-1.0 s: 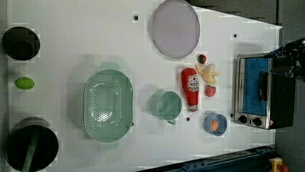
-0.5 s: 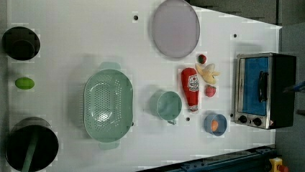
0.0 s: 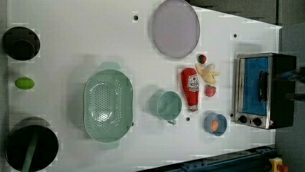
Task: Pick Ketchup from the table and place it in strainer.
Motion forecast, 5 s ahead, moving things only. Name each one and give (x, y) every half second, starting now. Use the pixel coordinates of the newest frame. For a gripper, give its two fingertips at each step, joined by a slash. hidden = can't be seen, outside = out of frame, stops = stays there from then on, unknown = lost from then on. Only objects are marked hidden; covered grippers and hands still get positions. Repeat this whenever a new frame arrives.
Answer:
red ketchup bottle: (191, 88) (191, 88) (191, 88) (191, 88) (191, 88) (191, 86) (204, 86) (237, 85) (248, 85) (197, 96) (146, 105)
black robot gripper: (270, 79)/(286, 96) (224, 88)/(232, 87) (210, 91)/(218, 90) (196, 93)/(205, 93) (186, 94)/(197, 92) (185, 90)/(195, 89) (197, 89)/(206, 88) (228, 87)/(239, 88) (237, 87)/(250, 88) (187, 97)/(200, 98) (136, 108)/(149, 109)

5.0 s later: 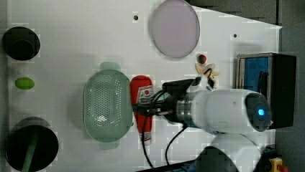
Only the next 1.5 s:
red ketchup bottle: (142, 105) (122, 106) (111, 106) (107, 104)
black robot gripper: (132, 108)/(145, 110) (111, 108)/(124, 108) (111, 103)/(125, 103) (128, 95)/(143, 96)

